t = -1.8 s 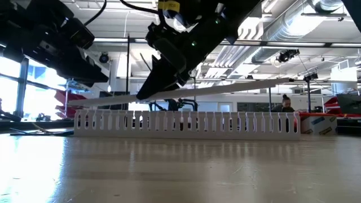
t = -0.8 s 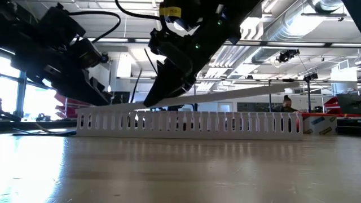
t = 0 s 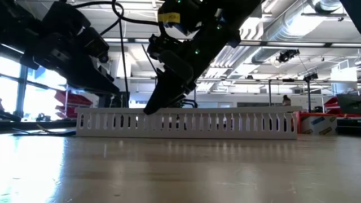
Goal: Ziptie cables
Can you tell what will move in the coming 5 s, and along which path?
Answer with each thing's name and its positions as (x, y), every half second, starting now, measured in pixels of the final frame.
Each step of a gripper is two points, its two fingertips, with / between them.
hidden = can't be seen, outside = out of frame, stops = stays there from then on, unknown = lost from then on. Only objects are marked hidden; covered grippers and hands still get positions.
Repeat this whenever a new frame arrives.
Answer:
white slotted cable duct: (187, 125) (182, 121) (181, 124) (182, 124) (183, 124) (182, 124) (180, 123) (176, 123) stops
long white duct cover: (190, 111) (183, 105) (183, 113) (184, 113) (184, 113) (183, 112) (182, 111) (177, 111) (172, 110) (172, 108) (173, 106)
bundle of coloured cables: (134, 132) (131, 127) (132, 131) (132, 131) (131, 131) (132, 131) (133, 131) (129, 132) (125, 132) stops
black zip tie: (126, 87) (125, 85) (129, 90) (130, 92) (131, 93) (130, 95) (129, 97) (124, 97) (118, 97) stops
black zip tie: (162, 86) (164, 83) (169, 89) (166, 86) (164, 84) (171, 86) (180, 88) (175, 86) (169, 85) (171, 84) (175, 84)
robot's left gripper: (118, 91)/(118, 91) (129, 98)/(129, 98) (132, 100)/(131, 98) (134, 99)/(131, 94) (135, 96)/(133, 92) (135, 96)/(133, 91) (137, 97)/(137, 93) (151, 104)/(149, 99) (165, 125)/(164, 118) (168, 129)/(167, 122) (170, 130)/(169, 125)
robot's right gripper: (148, 114)/(153, 114) (147, 106)/(150, 106) (149, 106)/(149, 106) (158, 87)/(158, 88) (194, 103)/(188, 105) (206, 131)/(198, 130) (206, 124)/(199, 122) (200, 123)/(193, 120) (198, 122)/(190, 119) (197, 120)/(189, 116) (200, 117)/(192, 113)

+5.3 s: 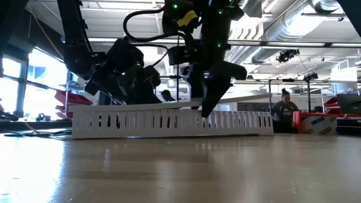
white slotted cable duct: (175, 123) (175, 122) (176, 122) (176, 123) (175, 122) (170, 118) (168, 118) (167, 119) (167, 123) (167, 123) (174, 121)
long white duct cover: (174, 104) (173, 102) (173, 100) (175, 101) (175, 105) (171, 106) (168, 106) (167, 108) (167, 112) (168, 113) (175, 112)
bundle of coloured cables: (124, 132) (123, 131) (123, 131) (122, 131) (119, 131) (116, 127) (114, 124) (115, 125) (118, 130) (119, 131) (126, 126)
black zip tie: (117, 97) (118, 97) (119, 97) (119, 98) (119, 100) (119, 102) (119, 103) (120, 102) (107, 97) (103, 93) (113, 87)
black zip tie: (178, 83) (178, 84) (180, 85) (180, 85) (179, 85) (177, 84) (179, 85) (179, 87) (180, 90) (180, 90) (188, 89)
robot's left gripper: (170, 130)/(170, 125) (170, 131)/(169, 126) (171, 130)/(171, 126) (171, 130)/(171, 126) (165, 114)/(164, 114) (157, 76)/(155, 74) (166, 100)/(160, 97) (161, 97)/(155, 100) (74, 105)/(73, 101) (72, 120)/(72, 120) (100, 114)/(100, 114)
robot's right gripper: (199, 113)/(192, 109) (198, 109)/(190, 104) (199, 104)/(191, 100) (200, 103)/(191, 98) (194, 119)/(190, 114) (192, 120)/(188, 115) (183, 118)/(182, 116) (181, 118)/(180, 115) (187, 127)/(184, 123) (187, 127)/(183, 123) (196, 132)/(191, 129)

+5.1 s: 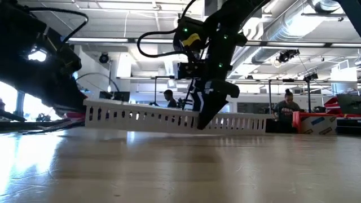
white slotted cable duct: (175, 120) (180, 117) (184, 114) (186, 106) (186, 101) (188, 106) (193, 108) (196, 116) (199, 125) (199, 122) (194, 124)
long white duct cover: (177, 111) (181, 107) (184, 103) (185, 94) (182, 88) (182, 90) (188, 90) (197, 98) (205, 107) (206, 105) (204, 100)
bundle of coloured cables: (128, 125) (132, 125) (135, 126) (139, 123) (141, 122) (144, 124) (148, 125) (150, 129) (151, 133) (150, 130) (148, 131)
black zip tie: (115, 86) (121, 86) (127, 86) (132, 85) (136, 85) (140, 85) (145, 85) (151, 87) (156, 89) (153, 87) (149, 86)
black zip tie: (190, 89) (190, 86) (191, 83) (190, 75) (188, 71) (192, 75) (197, 75) (202, 83) (208, 91) (208, 89) (204, 88)
robot's left gripper: (103, 108)/(103, 108) (112, 97)/(112, 97) (110, 132)/(110, 132) (114, 147)/(114, 147) (116, 147)/(116, 147) (114, 150)/(114, 150) (111, 149)/(111, 149) (91, 137)/(91, 137) (106, 108)/(101, 107) (125, 96)/(118, 105) (134, 100)/(133, 105)
robot's right gripper: (197, 133)/(192, 129) (207, 135)/(200, 132) (207, 122)/(199, 122) (208, 106)/(200, 106) (202, 88)/(194, 88) (214, 105)/(206, 109) (211, 83)/(203, 85) (224, 106)/(215, 111) (230, 122)/(220, 127) (227, 122)/(218, 127) (223, 121)/(215, 126)

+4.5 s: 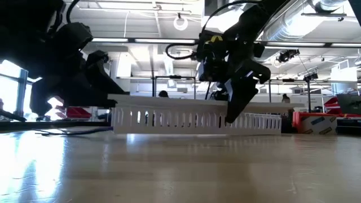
long white duct cover: (206, 105) (204, 100) (203, 92) (200, 86) (192, 91) (190, 94) (191, 97) (190, 93) stops
black zip tie: (208, 89) (204, 88) (201, 88) (198, 87) (193, 86) (192, 86) stops
robot's left gripper: (125, 96)/(118, 105) (134, 100)/(133, 105) (136, 102)/(136, 103) (118, 95)/(118, 96) (109, 68)/(109, 68) (116, 86)/(116, 86) (117, 109)/(117, 109) (123, 89)/(123, 89) (124, 98)/(124, 98) (125, 97)/(125, 97) (124, 106)/(124, 106)
robot's right gripper: (227, 122)/(218, 127) (223, 121)/(215, 126) (227, 121)/(218, 123) (218, 99)/(208, 98) (218, 108)/(208, 108) (216, 111)/(205, 111) (217, 113)/(206, 113) (215, 108)/(205, 109) (215, 107)/(205, 108) (217, 105)/(206, 107) (218, 110)/(207, 112)

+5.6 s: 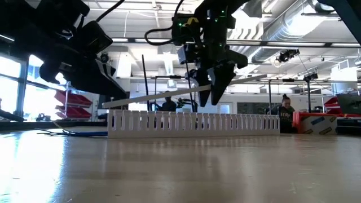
white slotted cable duct: (195, 125) (195, 125) (195, 125) (195, 125) (197, 125) (197, 125) (227, 125) (233, 124) stops
long white duct cover: (188, 91) (189, 89) (189, 88) (189, 88) (190, 89) (191, 89) (194, 92) (208, 82) (232, 81) (264, 110) (260, 126)
bundle of coloured cables: (148, 133) (148, 133) (148, 133) (148, 133) (148, 133) (148, 133) (165, 133) (168, 133) stops
black zip tie: (147, 92) (147, 91) (147, 90) (148, 89) (149, 89) (149, 89) (160, 92) stops
robot's left gripper: (127, 98)/(127, 98) (126, 101)/(126, 101) (127, 99)/(127, 99) (126, 102)/(126, 102) (121, 106)/(121, 106) (133, 89)/(133, 89) (134, 116)/(134, 116) (137, 99)/(137, 99) (134, 86)/(134, 85) (134, 85)/(133, 85) (136, 105)/(135, 105)
robot's right gripper: (213, 105)/(203, 106) (213, 104)/(204, 106) (214, 99)/(205, 103) (214, 100)/(204, 103) (214, 101)/(205, 104) (215, 101)/(205, 104) (215, 101)/(206, 104) (217, 95)/(208, 98) (260, 81)/(250, 87) (296, 138)/(278, 138) (263, 121)/(244, 123)

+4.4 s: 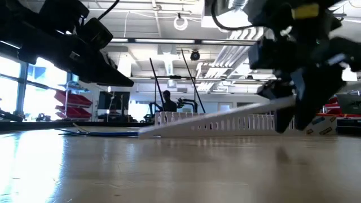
long white duct cover: (265, 107) (261, 123) (257, 139) (257, 139) (257, 139) (252, 141) (248, 142) (244, 144) (241, 144) (239, 144) (236, 117)
black zip tie: (161, 93) (161, 93) (161, 93) (161, 93) (161, 93) (154, 92) (147, 90) (139, 89) stops
black zip tie: (195, 89) (195, 89) (195, 89) (195, 89) (194, 87) (189, 85) (183, 83) (178, 81) stops
robot's left gripper: (134, 85)/(133, 85) (136, 96)/(135, 96) (137, 107)/(135, 106) (160, 111)/(158, 110) (178, 126)/(178, 127) (141, 129)/(141, 129) (135, 127)/(133, 128) (136, 97)/(132, 97) (126, 94)/(121, 93) (124, 83)/(119, 80) (131, 32)/(126, 25)
robot's right gripper: (294, 127)/(278, 130) (273, 123)/(253, 126) (243, 106)/(235, 105) (229, 91)/(223, 94) (241, 78)/(234, 85) (221, 102)/(214, 107) (222, 86)/(217, 99) (227, 94)/(219, 103) (199, 108)/(204, 107) (207, 172)/(215, 160) (209, 139)/(209, 132)

